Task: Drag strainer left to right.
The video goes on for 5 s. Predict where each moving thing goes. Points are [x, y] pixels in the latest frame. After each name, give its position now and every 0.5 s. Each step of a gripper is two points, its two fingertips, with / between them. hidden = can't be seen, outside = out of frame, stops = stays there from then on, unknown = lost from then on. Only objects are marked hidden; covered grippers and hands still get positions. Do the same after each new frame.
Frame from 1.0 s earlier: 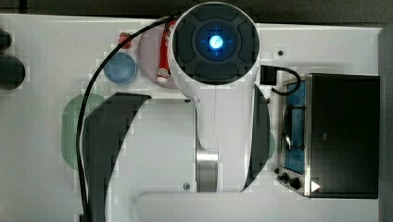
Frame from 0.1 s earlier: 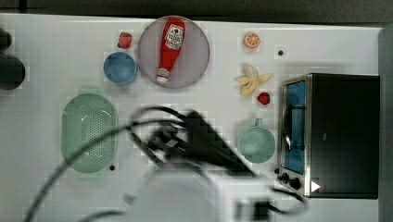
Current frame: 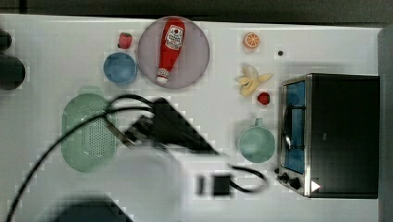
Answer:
green oval strainer: [90, 133] [90, 133] [90, 133] [90, 133] [91, 133] [94, 134] [104, 133] [133, 132] [168, 132] [195, 132] [206, 132]
gripper: [189, 166]/[155, 131] [113, 156]/[91, 128] [81, 160]/[71, 132] [92, 158]/[90, 132] [110, 146]/[110, 121] [115, 148]/[114, 123] [125, 143]/[126, 118] [152, 144]/[154, 119] [189, 144]/[191, 120] [214, 146]/[215, 121] [224, 143]/[224, 118]

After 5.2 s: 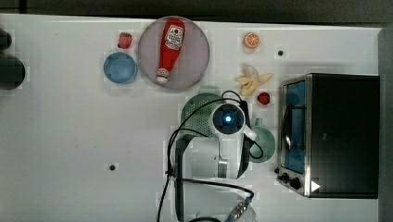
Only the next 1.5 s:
gripper: [225, 142]/[222, 118] [224, 142]/[209, 119] [236, 144]/[214, 111] [244, 170]/[215, 130]

